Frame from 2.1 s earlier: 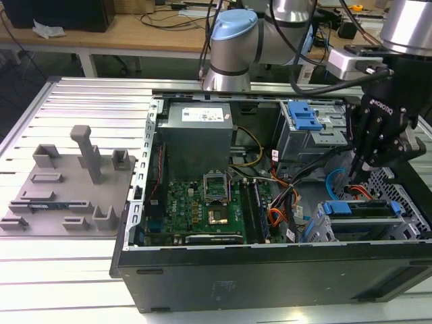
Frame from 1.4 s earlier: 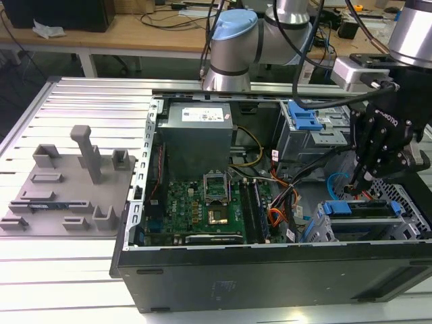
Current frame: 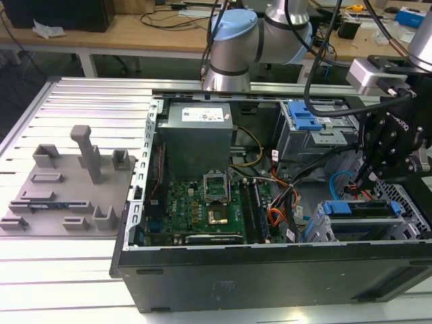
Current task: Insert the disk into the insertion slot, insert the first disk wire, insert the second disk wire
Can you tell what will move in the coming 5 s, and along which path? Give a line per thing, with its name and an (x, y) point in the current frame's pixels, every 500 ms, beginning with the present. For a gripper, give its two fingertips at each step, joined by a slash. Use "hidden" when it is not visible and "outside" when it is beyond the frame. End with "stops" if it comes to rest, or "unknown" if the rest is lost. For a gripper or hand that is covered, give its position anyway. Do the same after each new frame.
gripper: (362, 183)/(364, 186) (362, 183)/(364, 186) (365, 188)/(367, 191) (366, 190)/(368, 193) (366, 190)/(368, 193) (367, 191)/(369, 195) (367, 192)/(369, 196) stops

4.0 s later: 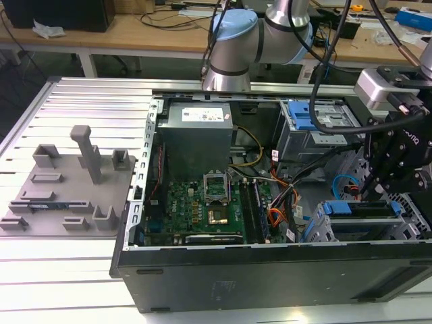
gripper: (369, 194)/(371, 197) (369, 194)/(371, 198) (369, 195)/(371, 198) (368, 195)/(371, 199) (368, 196)/(371, 200) (368, 197)/(370, 200) (367, 198)/(369, 201) (367, 199)/(369, 202) (365, 200)/(367, 204) (363, 195)/(370, 206) (371, 181)/(381, 196)

